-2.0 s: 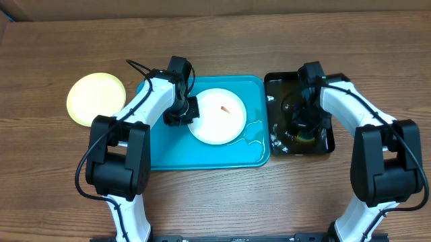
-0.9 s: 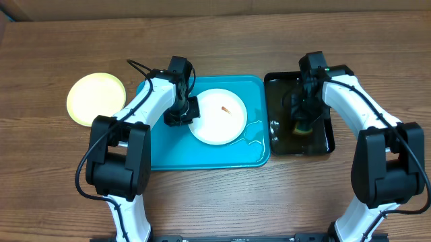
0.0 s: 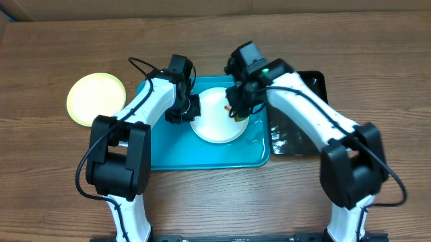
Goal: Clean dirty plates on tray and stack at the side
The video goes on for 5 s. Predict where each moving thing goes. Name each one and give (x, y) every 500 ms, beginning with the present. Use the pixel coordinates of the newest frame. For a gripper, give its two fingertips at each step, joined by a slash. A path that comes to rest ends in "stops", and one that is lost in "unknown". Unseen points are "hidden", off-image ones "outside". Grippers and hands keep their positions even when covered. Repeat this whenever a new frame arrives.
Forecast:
white plate: (220, 115) (220, 115) (220, 115) (220, 115) (220, 115) (220, 116) (220, 116) (220, 116) (220, 116) (221, 118) (215, 101)
green and yellow sponge: (238, 111) (239, 114) (237, 111) (231, 114) (226, 117) (220, 120) (256, 102) (296, 104) stops
robot's left gripper: (191, 119)/(192, 119) (190, 120)/(192, 119) (189, 120)/(192, 120) (190, 120)/(192, 120) (191, 120)/(192, 120) (191, 120)/(192, 120) (191, 120)/(192, 119) (190, 120)/(193, 119) (186, 120)/(197, 119) (192, 120)/(193, 120) (184, 103)/(185, 103)
robot's right gripper: (237, 104)/(237, 104) (235, 110)/(239, 108) (232, 105)/(238, 103) (237, 106)/(238, 106) (233, 108)/(233, 108) (219, 121)/(219, 121) (242, 90)/(243, 90) (294, 103)/(295, 103) (289, 105)/(310, 109) (291, 83)/(322, 90) (324, 72)/(354, 85)

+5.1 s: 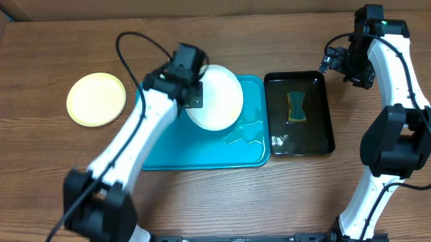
white plate: (213, 97) (229, 92) (233, 93) (227, 93) (177, 89) (128, 85) (101, 92) (94, 98) stops
robot's left gripper: (183, 96)/(184, 96) (209, 89)/(209, 89) (221, 91)/(221, 91) (225, 93)/(225, 93) (196, 96)/(196, 96) (95, 102)/(95, 102) (52, 112)/(53, 112) (58, 125)/(75, 103) (102, 102)/(127, 85) (117, 97)/(142, 84) (117, 97)/(142, 84)
robot's right gripper: (323, 72)/(353, 85) (323, 72)/(353, 85) (323, 72)/(353, 85) (323, 72)/(353, 85) (323, 72)/(353, 85) (323, 72)/(353, 85) (323, 72)/(353, 85) (323, 72)/(353, 85) (323, 72)/(353, 85) (323, 72)/(353, 85) (307, 66)/(338, 76)

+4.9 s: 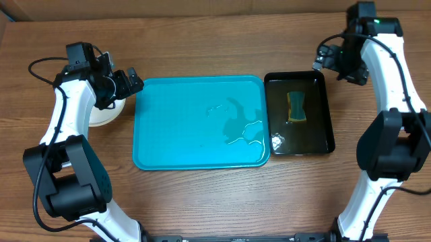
robot's left gripper: (117, 97)/(142, 84) (117, 97)/(142, 84) (117, 97)/(142, 84) (117, 97)/(142, 84) (117, 97)/(142, 84) (117, 97)/(142, 84) (117, 97)/(142, 84) (117, 97)/(142, 84) (117, 97)/(142, 84) (116, 96)/(141, 83) (88, 62)/(128, 54)
robot's right gripper: (314, 69)/(345, 80) (275, 57)/(312, 60) (326, 66)/(375, 65) (400, 127)/outside (358, 129)/(401, 122) (325, 130)/(359, 127) (316, 135)/(349, 136) stops

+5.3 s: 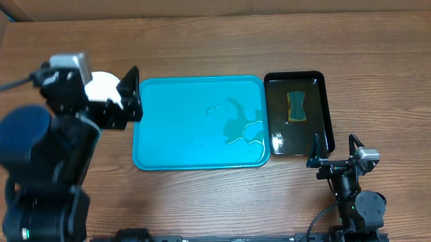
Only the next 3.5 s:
robot's left gripper: (83, 72)/(132, 72) (104, 136)/(145, 134) (86, 131)/(132, 132) (110, 133)/(147, 132) (121, 142)/(157, 142) stops

